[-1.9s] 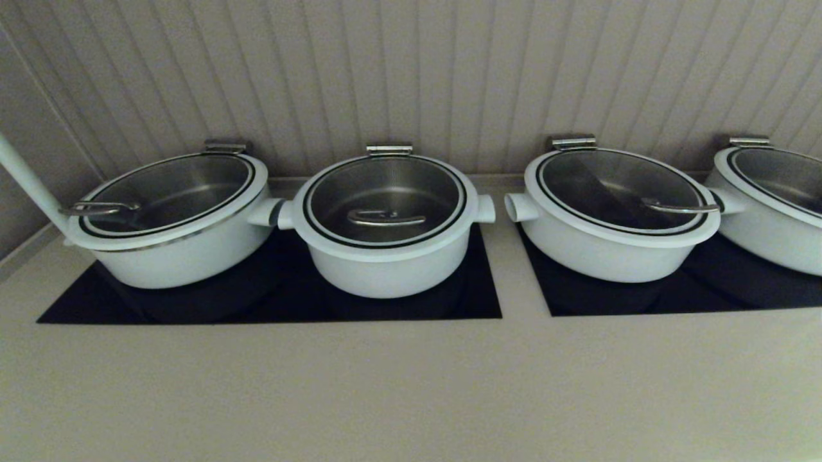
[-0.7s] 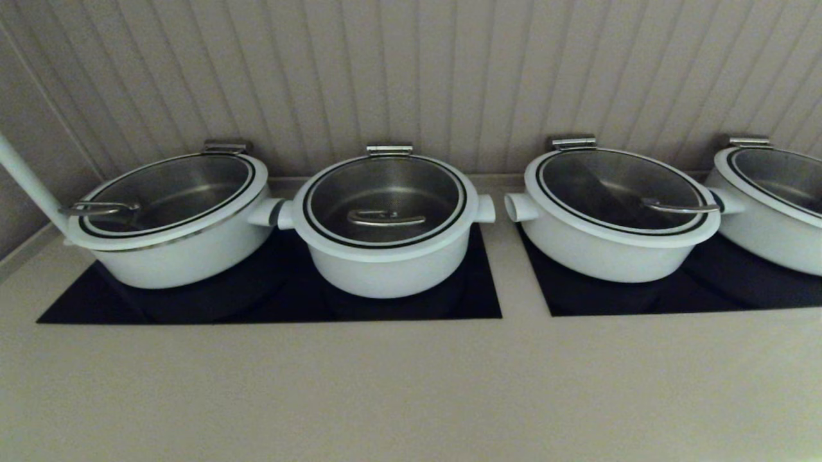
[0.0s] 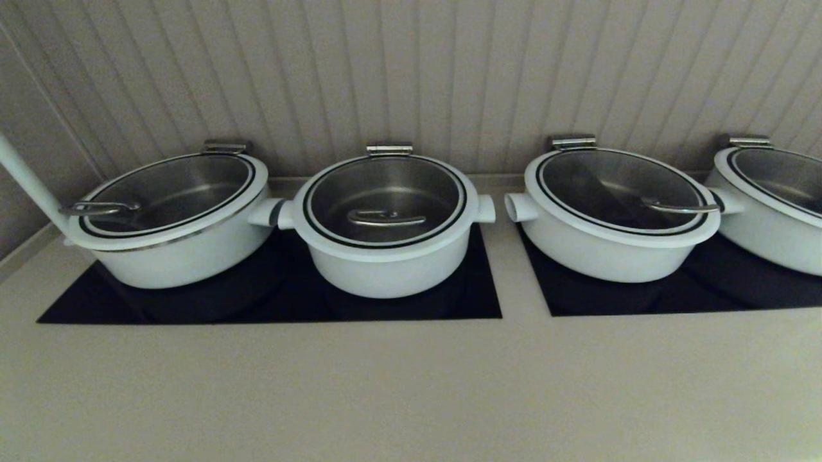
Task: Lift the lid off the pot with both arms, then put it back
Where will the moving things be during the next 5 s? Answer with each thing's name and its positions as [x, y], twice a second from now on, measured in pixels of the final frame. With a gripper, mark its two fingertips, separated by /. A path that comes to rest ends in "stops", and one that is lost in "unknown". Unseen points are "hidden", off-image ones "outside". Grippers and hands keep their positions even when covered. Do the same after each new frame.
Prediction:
robot's left gripper: outside [48, 409]/[50, 413] [190, 347]/[191, 350] [277, 302]/[278, 304] [320, 266]/[321, 267] [355, 251]/[356, 252] [374, 231]/[375, 232] [393, 234]/[395, 235] [388, 221]/[389, 222] [388, 216]/[390, 217] [389, 194]/[390, 195]

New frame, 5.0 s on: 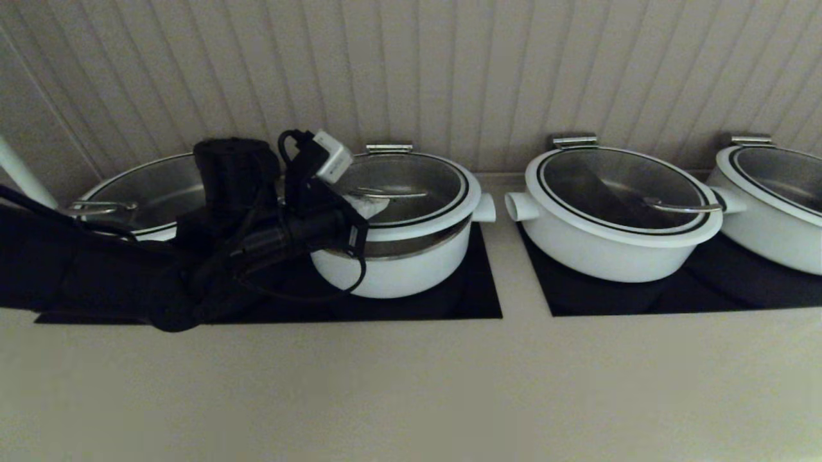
robot's left gripper: [389, 194]/[390, 195] [388, 173]/[389, 174] stops
robot's right gripper: outside outside outside outside [726, 305]/[729, 304] [567, 253]/[568, 251] [475, 258]/[477, 256] [468, 241]/[469, 239] [459, 218]/[461, 216] [450, 211]/[451, 210] [447, 199]/[448, 197]

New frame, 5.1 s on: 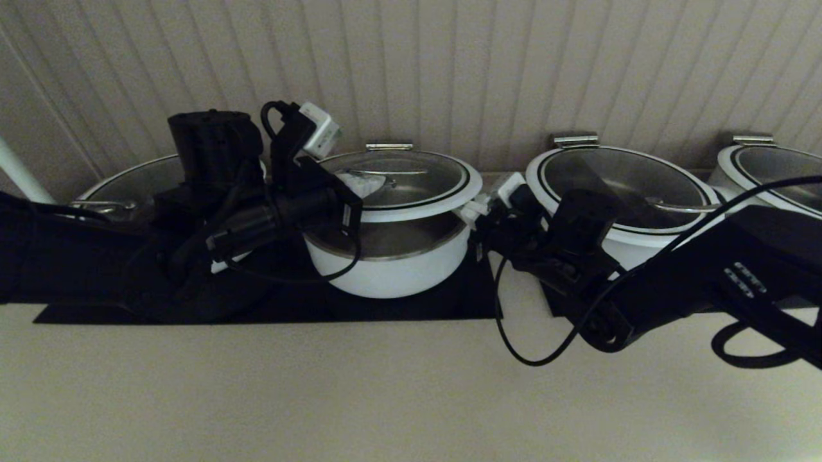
glass lid with white rim and metal handle: [384, 184] [384, 185] [384, 182] [384, 182] [383, 178] [383, 173] stops
robot's left gripper: [384, 171]/[385, 172] [376, 182]/[378, 184] [353, 207]/[354, 208] [316, 196]/[318, 197] [299, 221]/[300, 223] [283, 257]/[285, 258] [297, 248]/[299, 249] [322, 209]/[324, 210] [333, 186]/[335, 187] [336, 184]/[338, 184] [337, 178]/[339, 178]
robot's right gripper: [447, 198]/[449, 197] [448, 198]/[450, 196] [449, 192]/[451, 190] [452, 191]/[454, 190] [456, 182]/[457, 180] [454, 173]/[456, 172] [455, 170]/[456, 168] [455, 167]/[456, 166] [454, 165]/[456, 163] [454, 168]/[456, 167] [463, 193]/[465, 192]

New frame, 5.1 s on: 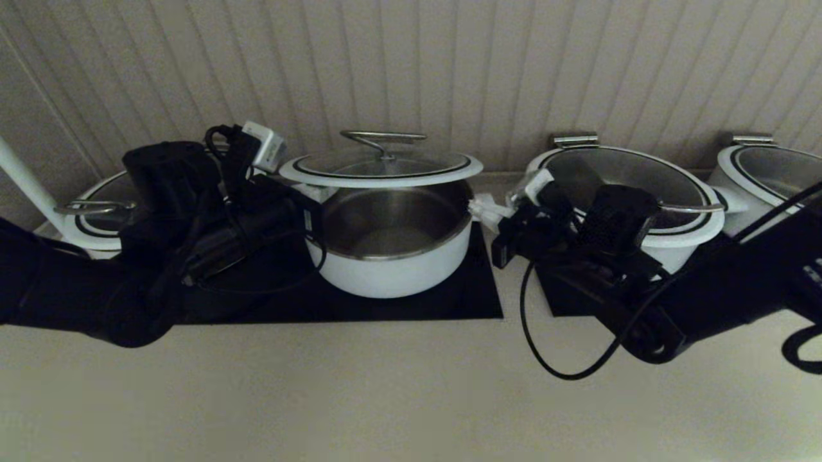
glass lid with white rim and metal handle: [383, 167] [382, 166] [381, 162] [380, 158] [380, 156] [380, 154] [380, 153] [380, 152] [380, 151] [380, 147] [380, 140]
robot's left gripper: [337, 177]/[339, 177] [337, 176]/[338, 176] [335, 171]/[336, 171] [332, 167]/[334, 168] [330, 164]/[331, 164] [326, 160]/[327, 161] [324, 160]/[326, 161] [324, 159]/[326, 160] [324, 159]/[326, 159] [324, 156]/[326, 157] [325, 142]/[327, 143]
robot's right gripper: [468, 200]/[470, 199] [513, 196]/[514, 195] [645, 228]/[647, 226] [738, 347]/[741, 346] outside outside outside outside outside outside outside

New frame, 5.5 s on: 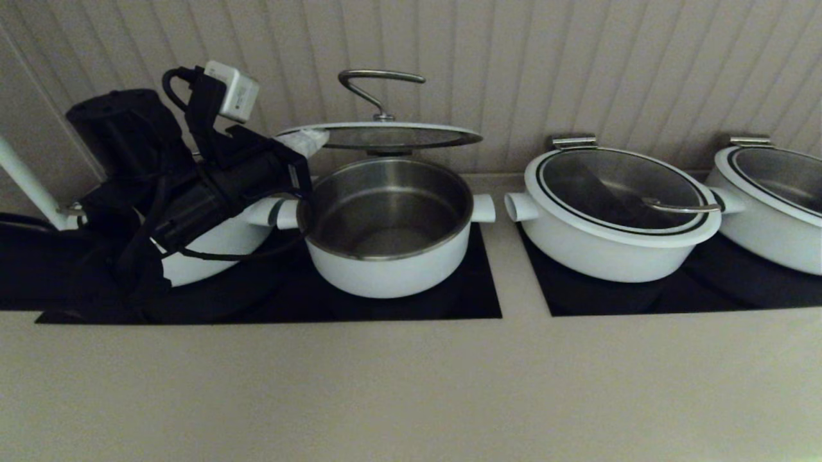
glass lid with white rim and metal handle: [380, 133] [379, 124] [379, 114] [379, 109] [382, 177] [384, 194] stops
robot's left gripper: [324, 124]/[326, 125] [322, 104]/[324, 105] [321, 86]/[323, 87] [319, 64]/[321, 65] [322, 68]/[324, 68] [318, 93]/[321, 94] [293, 176]/[295, 177] [268, 289]/[270, 290] [288, 274]/[290, 275] [303, 259]/[305, 260] [314, 247]/[316, 247]

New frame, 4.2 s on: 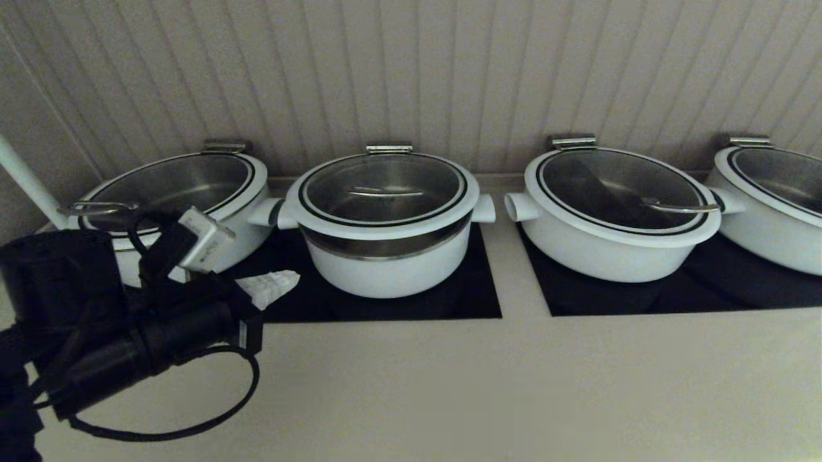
glass lid with white rim and metal handle: [384, 194] [384, 194] [384, 194] [386, 189] [389, 180] [389, 162] [387, 137] [387, 123] [386, 130] [385, 139] [385, 139]
robot's left gripper: [297, 272]/[299, 273] [308, 252]/[310, 253] [316, 241]/[318, 242] [320, 222]/[322, 222] [321, 202]/[323, 203] [317, 176]/[319, 176] [310, 138]/[312, 138] [306, 95]/[308, 96] [304, 73]/[307, 74] [306, 108]/[308, 108] [294, 171]/[296, 172]

